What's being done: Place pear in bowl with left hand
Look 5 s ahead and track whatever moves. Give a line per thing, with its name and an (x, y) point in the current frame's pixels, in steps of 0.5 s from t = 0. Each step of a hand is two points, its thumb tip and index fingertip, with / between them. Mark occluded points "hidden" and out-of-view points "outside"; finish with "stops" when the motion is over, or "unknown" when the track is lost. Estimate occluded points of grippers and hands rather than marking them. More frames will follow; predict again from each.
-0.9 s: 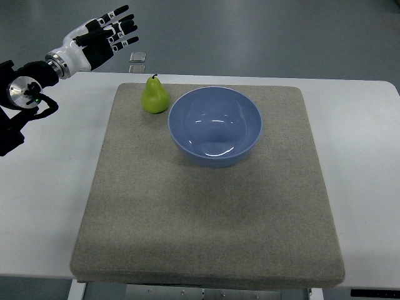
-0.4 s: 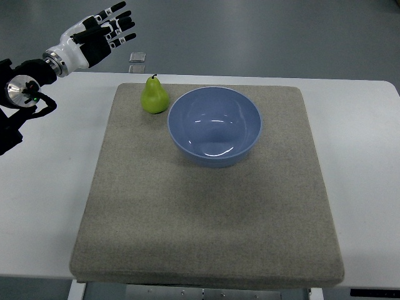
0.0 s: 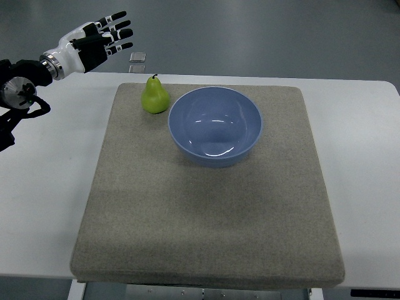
green pear: (155, 97) (155, 97) (155, 97) (155, 97) (155, 97) (157, 89) (159, 82) (161, 75) (191, 86) (209, 107) (216, 130)
white and black robot hand: (131, 32)/(125, 13) (137, 90)/(142, 51) (142, 98)/(149, 59) (147, 106)/(155, 67) (152, 114)/(162, 74) (155, 107)/(164, 71) (157, 99)/(166, 67) (161, 92)/(169, 63) (186, 104)/(204, 74) (199, 116)/(223, 81) (200, 121)/(229, 77)

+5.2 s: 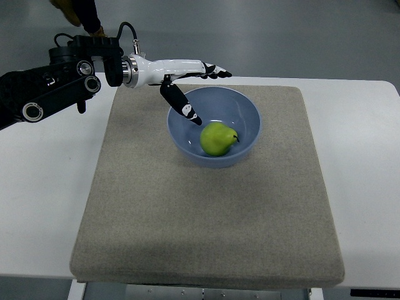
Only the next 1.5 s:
green pear: (218, 139) (213, 131) (219, 129) (217, 130)
white and black robot hand: (201, 123)/(231, 75) (180, 58)/(184, 11) (149, 52)/(144, 26) (101, 44)/(123, 26)

